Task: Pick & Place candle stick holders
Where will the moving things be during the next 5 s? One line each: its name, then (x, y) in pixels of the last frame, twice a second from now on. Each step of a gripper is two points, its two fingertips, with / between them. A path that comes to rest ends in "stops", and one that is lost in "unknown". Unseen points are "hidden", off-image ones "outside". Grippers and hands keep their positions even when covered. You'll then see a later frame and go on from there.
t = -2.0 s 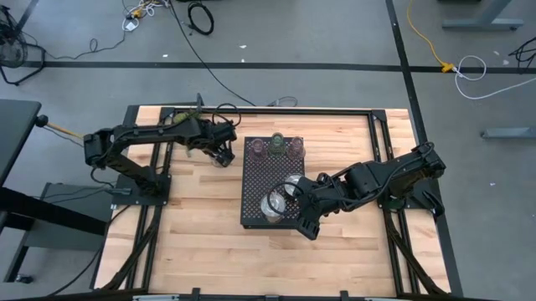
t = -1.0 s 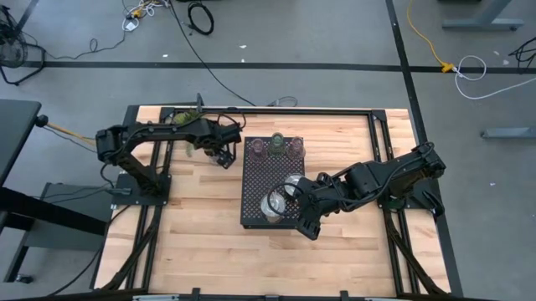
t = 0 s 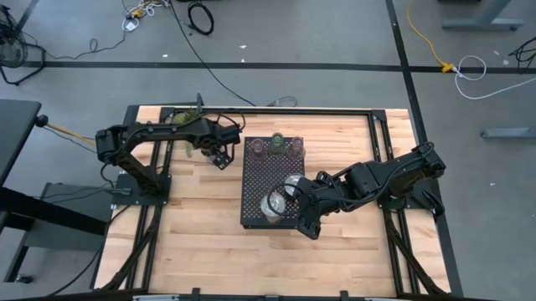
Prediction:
robot's left gripper: (207, 146)/(218, 157) (207, 146)/(219, 157) (210, 152)/(221, 163) (208, 146)/(219, 157) (206, 145)/(219, 158) (205, 143)/(218, 156) (206, 139)/(219, 153) (206, 137)/(220, 150) (206, 139)/(222, 149) (200, 141)/(217, 151) (207, 135)/(223, 146)
robot's right gripper: (297, 219)/(305, 200) (301, 220)/(308, 201) (301, 220)/(309, 200) (301, 218)/(309, 199) (302, 217)/(309, 198) (302, 217)/(310, 197) (303, 217)/(310, 197) (305, 215)/(313, 196) stops

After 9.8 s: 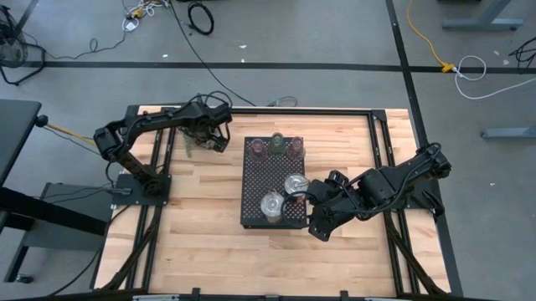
clear glass candle holder: (209, 142) (209, 141) (209, 140) (209, 140) (208, 140) (208, 140) (207, 141) (207, 141) (207, 142) (206, 147) (207, 156)
robot's left gripper: (199, 137)/(216, 146) (200, 135)/(217, 143) (211, 130)/(228, 137) (224, 127)/(240, 133) (216, 131)/(232, 140) (204, 136)/(221, 144) (207, 135)/(223, 142) (209, 143)/(224, 150) (210, 144)/(224, 150) (204, 147)/(218, 154) (197, 153)/(211, 161)

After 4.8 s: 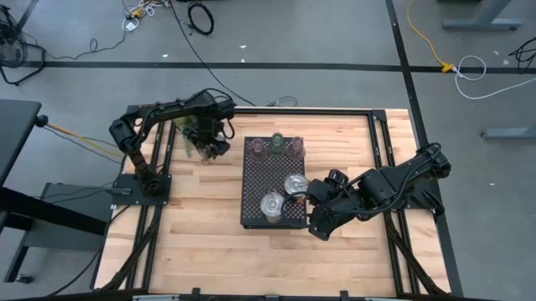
clear glass candle holder: (206, 151) (209, 163) (211, 176) (217, 196) (231, 202) (237, 202) (244, 199) (246, 199) (247, 199) (252, 197) (253, 196)
robot's left gripper: (200, 151)/(213, 159) (206, 158)/(222, 161) (207, 185)/(225, 184) (212, 206)/(232, 205) (225, 212)/(246, 210) (230, 213)/(251, 210) (237, 210)/(258, 206) (240, 210)/(260, 207) (239, 210)/(261, 206) (244, 208)/(266, 203) (243, 207)/(265, 202)
robot's right gripper: (307, 215)/(315, 195) (309, 220)/(316, 199) (312, 228)/(317, 205) (318, 237)/(320, 214) (328, 243)/(329, 219) (331, 243)/(332, 219) (333, 245)/(334, 221) stops

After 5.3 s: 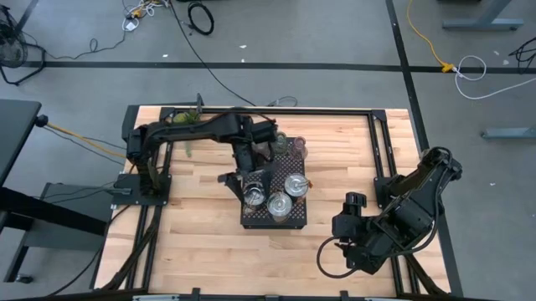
robot's left gripper: (244, 204)/(267, 199) (261, 172)/(272, 177) (237, 137)/(245, 158) (201, 135)/(210, 154) (202, 150)/(210, 165) (199, 151)/(211, 161) (202, 154)/(213, 164) (211, 157)/(218, 166) (207, 149)/(208, 158) stops
robot's right gripper: (335, 244)/(336, 219) (328, 222)/(332, 198) (345, 183)/(353, 163) (348, 171)/(354, 157) (343, 169)/(352, 158) (339, 170)/(349, 160) (339, 210)/(341, 198) (347, 213)/(339, 207) (344, 188)/(336, 183) stops

